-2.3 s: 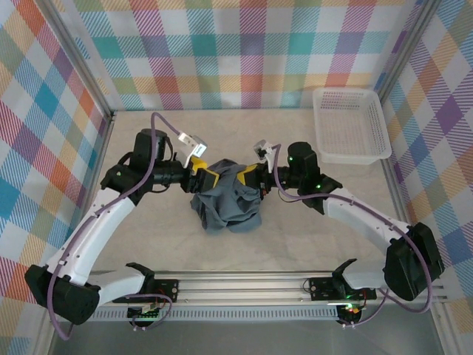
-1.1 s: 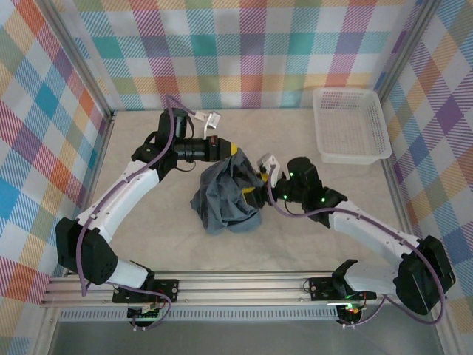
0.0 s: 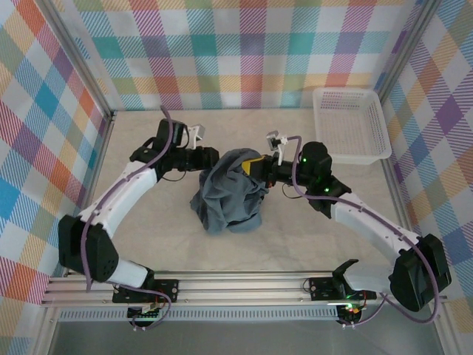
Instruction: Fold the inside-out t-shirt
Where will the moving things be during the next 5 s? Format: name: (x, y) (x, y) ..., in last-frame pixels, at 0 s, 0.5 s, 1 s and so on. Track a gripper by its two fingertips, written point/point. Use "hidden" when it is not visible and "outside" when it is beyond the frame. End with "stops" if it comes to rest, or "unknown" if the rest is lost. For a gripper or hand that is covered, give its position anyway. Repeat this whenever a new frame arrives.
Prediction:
robot's left gripper: (210, 160)/(219, 159) (228, 160)/(237, 159) (235, 165)/(240, 165) (233, 171)/(237, 172) (231, 154)/(231, 154) (231, 153)/(231, 152) (232, 153)/(232, 153) (232, 153)/(232, 153) (218, 153)/(218, 153) (209, 159)/(218, 163) (221, 180)/(233, 185)
robot's right gripper: (243, 164)/(243, 164) (240, 166)/(240, 165) (240, 170)/(240, 170) (238, 168)/(238, 167) (250, 175)/(254, 172) (251, 174)/(258, 168) (251, 164)/(260, 163) (244, 168)/(253, 173) (250, 161)/(250, 161) (247, 158)/(247, 158) (245, 159)/(245, 159)

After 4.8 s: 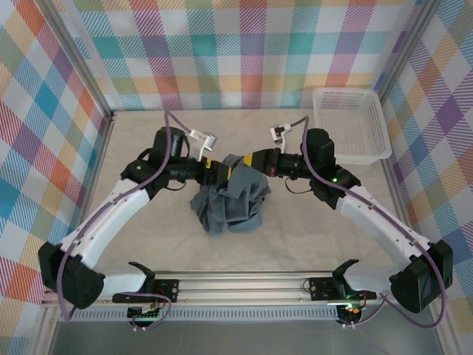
blue-gray t-shirt: (230, 196) (231, 196) (228, 197) (229, 197) (230, 197) (230, 196) (230, 195) (228, 194) (226, 194) (227, 194) (256, 192)
robot's left gripper: (219, 166)/(230, 171) (226, 181)/(226, 181) (226, 164)/(227, 164) (228, 163)/(228, 163) (215, 164)/(221, 165) (208, 173)/(222, 186) (209, 162)/(220, 170) (212, 151)/(212, 152) (224, 156)/(224, 156) (222, 156)/(222, 156) (260, 173)/(269, 185)
robot's right gripper: (245, 160)/(245, 160) (246, 160)/(246, 160) (259, 187)/(269, 188) (241, 185)/(251, 171) (240, 169)/(240, 168) (237, 170)/(237, 170) (236, 171)/(236, 171) (253, 170)/(258, 170) (225, 182)/(238, 162) (242, 159)/(242, 159) (323, 149)/(338, 151)

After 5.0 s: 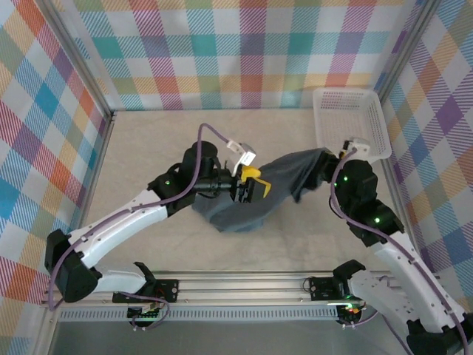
blue-gray t-shirt: (256, 192) (247, 194) (240, 197) (231, 187) (221, 177) (214, 170) (221, 177) (227, 185) (225, 182) (222, 180) (229, 180)
robot's left gripper: (259, 173)/(268, 185) (200, 163)/(218, 160) (217, 174)/(218, 174) (207, 138)/(207, 138) (194, 189)/(196, 189) (196, 178)/(200, 177) (192, 185)/(208, 183) (226, 204)/(228, 205) (233, 174)/(233, 174) (234, 158)/(234, 158) (207, 140)/(217, 137)
robot's right gripper: (324, 149)/(339, 152) (259, 151)/(267, 151) (290, 189)/(300, 190) (274, 158)/(285, 160) (229, 200)/(246, 188) (210, 183)/(211, 182) (241, 211)/(241, 211) (237, 208)/(237, 207) (253, 213)/(258, 207) (226, 186)/(238, 175) (237, 161)/(238, 161)

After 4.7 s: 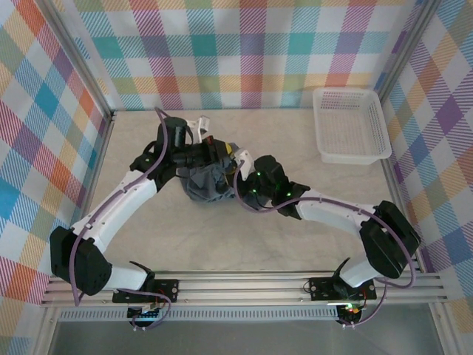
blue-gray t-shirt: (220, 179) (235, 181) (235, 183) (232, 181) (231, 185) (230, 188) (229, 187) (229, 187) (230, 186) (231, 187) (233, 192)
robot's left gripper: (229, 149)/(229, 149) (206, 152)/(218, 152) (227, 164)/(234, 169) (230, 138)/(230, 138) (224, 144)/(224, 143) (224, 144)/(226, 143) (215, 174)/(224, 171) (199, 172)/(209, 171) (218, 140)/(227, 139) (219, 142)/(219, 142) (227, 190)/(227, 190)
robot's right gripper: (226, 173)/(226, 173) (239, 162)/(239, 162) (234, 165)/(234, 165) (247, 187)/(249, 186) (242, 170)/(248, 162) (224, 152)/(224, 152) (231, 148)/(231, 148) (242, 140)/(242, 140) (241, 144)/(241, 144) (255, 162)/(257, 162) (261, 188)/(271, 184)

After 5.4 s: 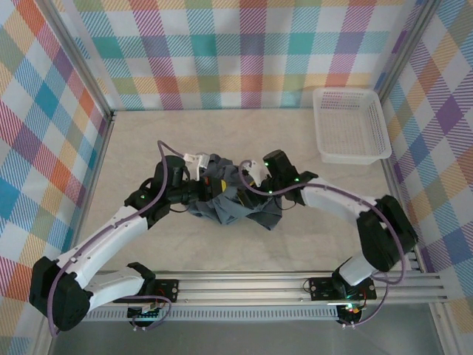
robot's left gripper: (224, 184)/(224, 184) (205, 191)/(209, 191) (224, 174)/(235, 185) (221, 163)/(221, 163) (225, 159)/(226, 159) (232, 162)/(232, 162) (231, 161)/(232, 161) (213, 156)/(213, 156) (201, 159)/(209, 161) (208, 164)/(219, 167) (213, 181)/(215, 180)
robot's right gripper: (240, 198)/(247, 190) (246, 173)/(246, 172) (238, 166)/(238, 166) (235, 172)/(235, 172) (247, 185)/(252, 185) (232, 181)/(242, 177) (232, 174)/(234, 174) (234, 179)/(235, 179) (236, 181)/(236, 181) (243, 182)/(243, 182) (243, 183)/(244, 182)

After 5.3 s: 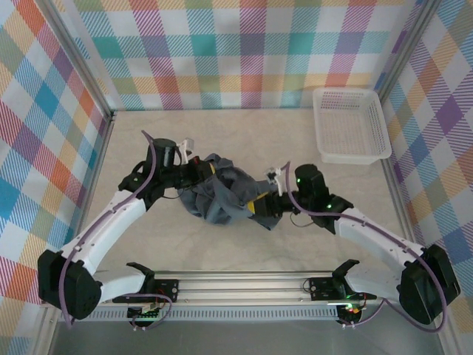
robot's left gripper: (213, 170)/(213, 170) (213, 184)/(213, 184) (211, 182)/(211, 182) (197, 175)/(197, 175) (194, 175)/(194, 175) (203, 180)/(215, 181) (231, 187)/(240, 190) (205, 165)/(205, 165) (191, 177)/(194, 176) (177, 177)/(188, 172) (178, 178)/(189, 173)
robot's right gripper: (248, 206)/(251, 203) (242, 194)/(253, 188) (233, 192)/(244, 184) (255, 193)/(263, 190) (254, 192)/(258, 192) (249, 176)/(249, 176) (244, 179)/(245, 179) (245, 193)/(253, 192) (240, 213)/(248, 202) (233, 217)/(230, 202) (238, 211)/(231, 199)

